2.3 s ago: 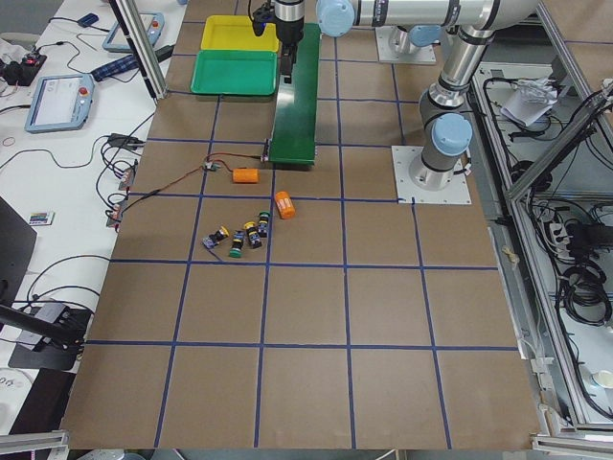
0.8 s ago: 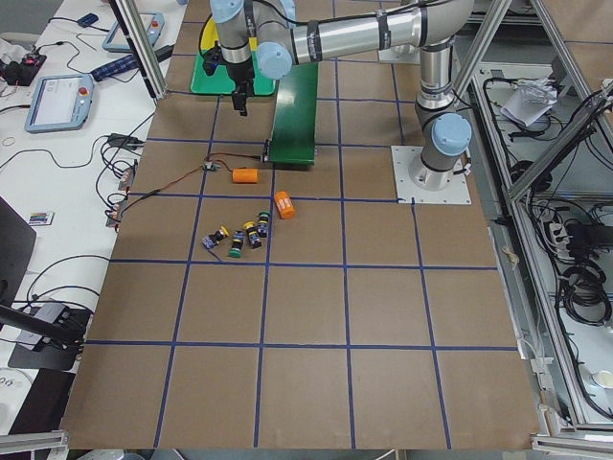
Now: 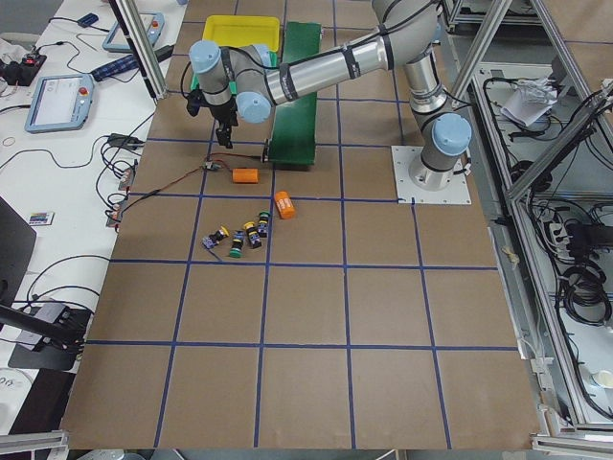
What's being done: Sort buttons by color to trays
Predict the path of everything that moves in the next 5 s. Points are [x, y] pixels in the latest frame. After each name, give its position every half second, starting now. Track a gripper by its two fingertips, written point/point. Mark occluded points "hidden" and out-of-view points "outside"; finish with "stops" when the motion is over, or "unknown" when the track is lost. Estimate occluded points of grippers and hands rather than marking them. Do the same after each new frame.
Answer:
plain orange cylinder: [245, 175] [245, 175] [245, 175] [245, 174] [259, 159] [275, 143] [285, 133] [294, 124] hidden hidden hidden
robot's left gripper: [230, 148]/[236, 127] [240, 179]/[243, 158] [243, 187]/[245, 167] [242, 182]/[245, 171] [246, 164]/[255, 155] [275, 141]/[288, 137] [286, 124]/[299, 122] [288, 125]/[304, 124] [272, 132]/[297, 128] [265, 174]/[291, 165] [268, 199]/[293, 191]

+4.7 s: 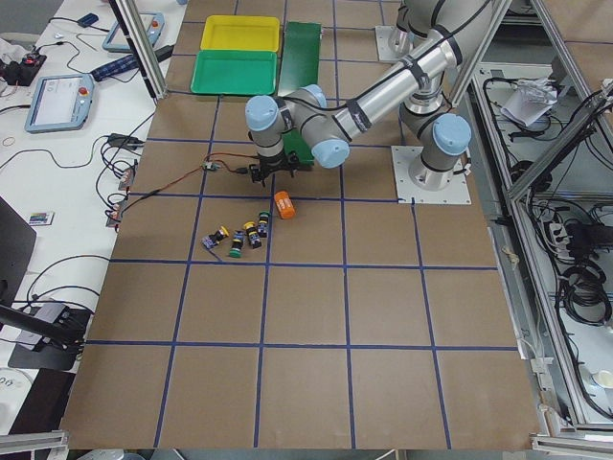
plain orange cylinder: hidden hidden [298, 107] [298, 104] [298, 101] [299, 100] hidden hidden hidden [300, 85] [300, 82]
orange cylinder with white print: [284, 204] [284, 204] [284, 204] [288, 198] [291, 173] [293, 140] [297, 135] [298, 131] [297, 127] [297, 123] [297, 120]
robot's left gripper: [266, 184]/[291, 176] [269, 203]/[294, 195] [272, 207]/[295, 200] [280, 203]/[293, 199] [282, 179]/[296, 175] [289, 135]/[302, 133] [291, 136]/[305, 134] [275, 136]/[300, 133] [257, 176]/[284, 170] [224, 209]/[253, 204] [196, 233]/[225, 235]

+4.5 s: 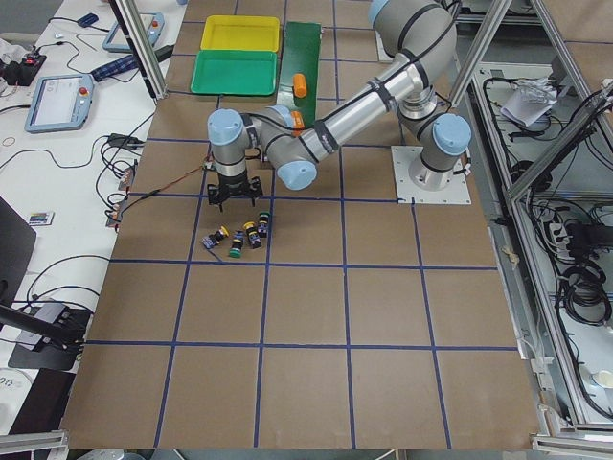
plain orange cylinder: [300, 85] [300, 82] [300, 79] [301, 76] [301, 73] [301, 71] [301, 68] [302, 65] [302, 62] hidden hidden
orange cylinder with white print: [297, 123] [297, 120] [298, 116] [298, 113] [298, 110] [298, 107] [298, 104] [299, 101] [299, 98] hidden hidden
yellow push button with blue base: [216, 238] [215, 238] [214, 238] [214, 238] [214, 238] [214, 237] [214, 230] [214, 222] [231, 191] [257, 156] [279, 137]
robot's left gripper: [223, 210]/[252, 205] [195, 233]/[224, 236] [189, 236]/[216, 241] [192, 237]/[218, 242] [193, 234]/[219, 239] [193, 236]/[219, 241] [201, 237]/[225, 240] [206, 233]/[219, 236] [220, 193]/[233, 193] [258, 162]/[271, 159] [277, 143]/[290, 139]
robot's right gripper: outside outside outside outside outside [294, 12]/outside [301, 21]/[299, 14] [315, 28]/[304, 22] [318, 29]/[301, 22] [317, 30]/[298, 26] [319, 31]/[299, 30]

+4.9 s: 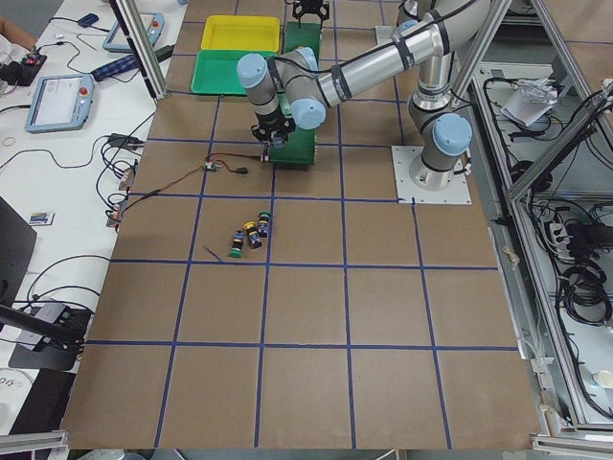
plain orange cylinder: hidden hidden hidden [303, 49] [303, 46] [303, 44] [304, 41] [304, 38] [304, 36] stops
yellow push button with blue base: [279, 137] [283, 134] [288, 131] [292, 127] [292, 125] [293, 122] [293, 119] [294, 115] [294, 112] [294, 108] [294, 105]
wide green push button: [237, 244] [237, 244] [237, 244] [237, 244] [237, 244] [237, 244] [237, 244] [237, 244] [235, 243] [232, 242] [237, 220]
robot's left gripper: [275, 144]/[287, 140] [285, 141]/[297, 138] [273, 137]/[297, 131] [255, 162]/[280, 151] [224, 203]/[253, 196] [202, 243]/[232, 241] [211, 244]/[239, 245] [221, 247]/[248, 248] [223, 248]/[249, 249] [230, 249]/[240, 249] [228, 234]/[238, 234]

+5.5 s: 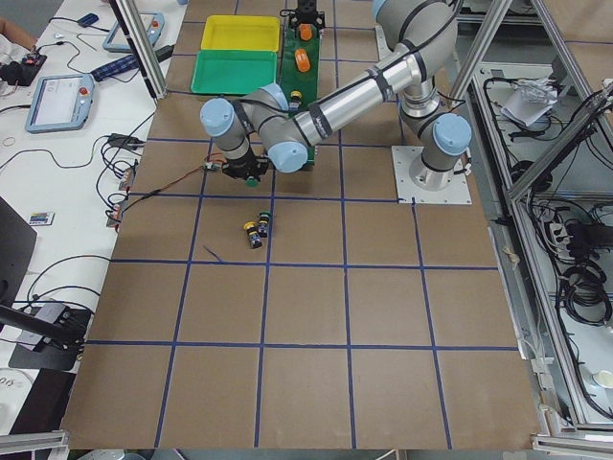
orange cylinder with white print: [302, 60] [302, 57] [302, 54] [303, 51] [303, 49] [303, 46] [303, 44] [304, 41] [304, 39] stops
yellow push button with blue base: [295, 102] [295, 99] hidden hidden hidden hidden hidden [297, 80] [297, 77] hidden hidden
wide green push button: [252, 174] [280, 143] [288, 138] [291, 136] [291, 134] [292, 130] [292, 126] [292, 122] [292, 119] hidden hidden
small green push button: [263, 224] [263, 224] [263, 224] [263, 224] [263, 224] [263, 224] [263, 224] [263, 224] [263, 224] [272, 197] [283, 163]
robot's left gripper: [250, 180]/[259, 179] [279, 149]/[288, 146] [287, 141]/[296, 139] [280, 144]/[294, 140] [258, 171]/[281, 161] [243, 205]/[268, 198] [248, 215]/[273, 211] [254, 219]/[280, 215] [259, 220]/[276, 218] [261, 209]/[271, 208] [279, 154]/[288, 152]

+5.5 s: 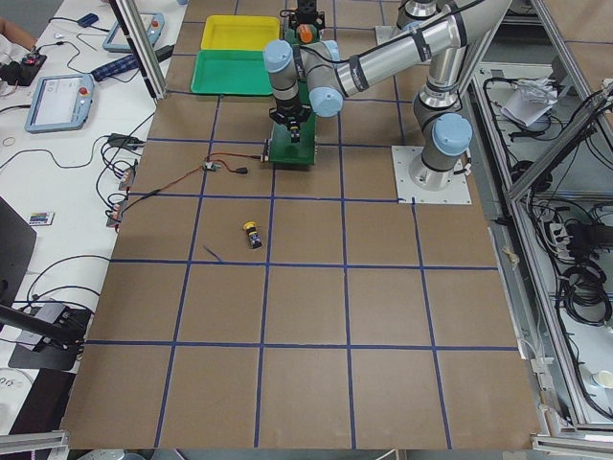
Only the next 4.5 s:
small green push button: [294, 130] [294, 131] [294, 128] [295, 125] [295, 121] [296, 118] [296, 115] hidden hidden hidden
yellow push button with black base: [253, 235] [253, 235] [253, 235] [253, 235] [253, 235] [253, 235] [253, 235] [266, 200] [279, 164] [293, 129]
robot's left gripper: [290, 129]/[299, 128] [285, 130]/[303, 129] [264, 147]/[290, 145] [238, 194]/[265, 186] [232, 237]/[258, 225] [241, 243]/[265, 230] [249, 239]/[259, 233] [263, 196]/[271, 191] [286, 144]/[294, 140] [289, 132]/[298, 129]

